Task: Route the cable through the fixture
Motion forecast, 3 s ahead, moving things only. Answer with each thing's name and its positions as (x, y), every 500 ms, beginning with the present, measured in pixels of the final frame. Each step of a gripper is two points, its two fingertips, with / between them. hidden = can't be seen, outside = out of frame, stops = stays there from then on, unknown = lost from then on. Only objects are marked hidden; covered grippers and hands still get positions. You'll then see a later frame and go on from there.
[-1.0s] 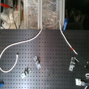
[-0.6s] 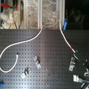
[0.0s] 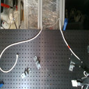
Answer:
white cable with red marking: (35, 42) (34, 42) (34, 42) (33, 41) stops
robot's right gripper: (84, 69)/(84, 68) (78, 66)/(78, 65) (72, 63)/(72, 62) (68, 62)/(68, 61) (67, 62)/(67, 61) (66, 61)/(66, 60) (64, 61)/(64, 60)

